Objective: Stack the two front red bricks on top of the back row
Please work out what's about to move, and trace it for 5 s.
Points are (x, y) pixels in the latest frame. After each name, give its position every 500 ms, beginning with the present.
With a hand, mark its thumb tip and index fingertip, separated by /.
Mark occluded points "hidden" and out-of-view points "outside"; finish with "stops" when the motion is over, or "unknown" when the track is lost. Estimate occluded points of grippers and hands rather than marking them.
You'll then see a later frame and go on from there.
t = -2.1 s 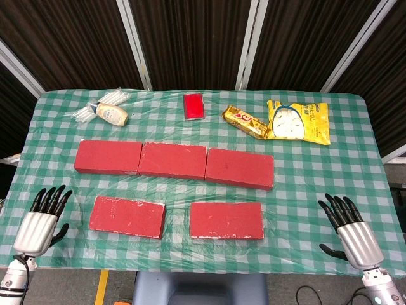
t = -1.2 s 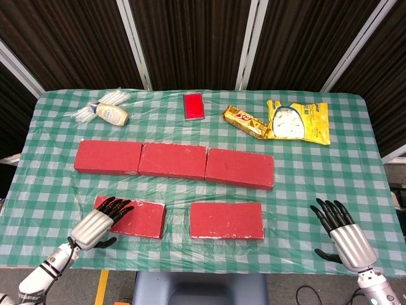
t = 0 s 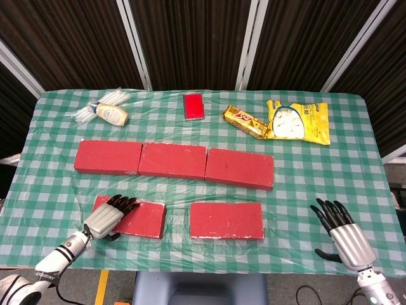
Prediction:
red brick with scuffed top: (127, 217) (128, 215) (127, 214) (128, 211) (132, 195) (139, 169) (142, 154) stops
left robot hand: (119, 234)/(139, 204) (120, 232)/(140, 201) (120, 231)/(139, 199) (120, 228)/(139, 197) (124, 212)/(142, 181) (131, 187)/(147, 155) (135, 172)/(151, 140) stops
right robot hand: (315, 250)/(311, 206) (315, 250)/(310, 206) (315, 249)/(311, 206) (315, 250)/(310, 206) (317, 247)/(314, 204) (321, 243)/(320, 199) (325, 238)/(328, 194) (325, 237)/(328, 194) (324, 238)/(326, 194) stops

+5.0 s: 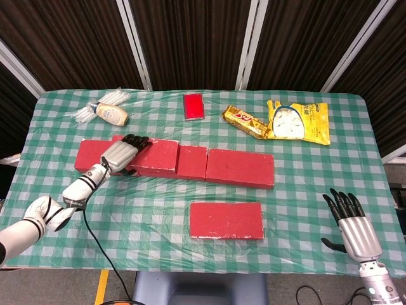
red brick with chipped edge: (226, 220) (226, 220) (226, 220) (226, 220) (226, 220) (226, 220) (227, 213) (228, 190) (227, 159) (223, 160) (214, 161)
left robot hand: (136, 171)/(152, 143) (136, 170)/(153, 142) (100, 209)/(112, 177) (76, 229)/(84, 195) (73, 229)/(81, 195) (72, 229)/(80, 195) (71, 228)/(79, 194) (69, 226)/(76, 192) (66, 222)/(71, 189) stops
right robot hand: (322, 239)/(324, 195) (318, 241)/(318, 197) (284, 248)/(275, 205) (254, 246)/(241, 205) (236, 241)/(223, 201) (230, 240)/(217, 200) (229, 234)/(219, 193) (229, 210)/(220, 169) (229, 177)/(221, 138) (225, 178)/(216, 139) (217, 179)/(209, 140)

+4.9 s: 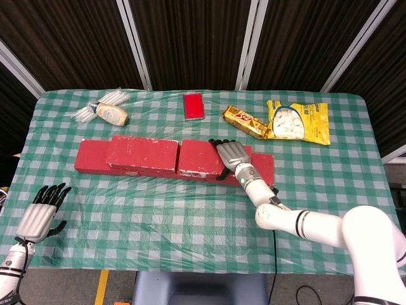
red brick with chipped edge: (214, 161) (213, 161) (211, 161) (211, 161) (211, 161) (211, 161) (211, 161) (207, 161) stops
left robot hand: (65, 221)/(70, 187) (64, 221)/(69, 187) (64, 221)/(69, 187) (63, 221)/(68, 187) (65, 222)/(70, 188) (67, 224)/(73, 190) (67, 225)/(73, 191) (66, 225)/(71, 191) (65, 225)/(70, 191) (61, 222)/(62, 188) (57, 220)/(56, 186)
right robot hand: (217, 179)/(209, 140) (215, 179)/(207, 140) (213, 179)/(206, 142) (212, 179)/(205, 141) (228, 176)/(222, 137) (255, 175)/(248, 138) (257, 185)/(249, 156) (251, 188)/(243, 160) (258, 185)/(250, 154) (295, 209)/(292, 174) (322, 226)/(322, 189)

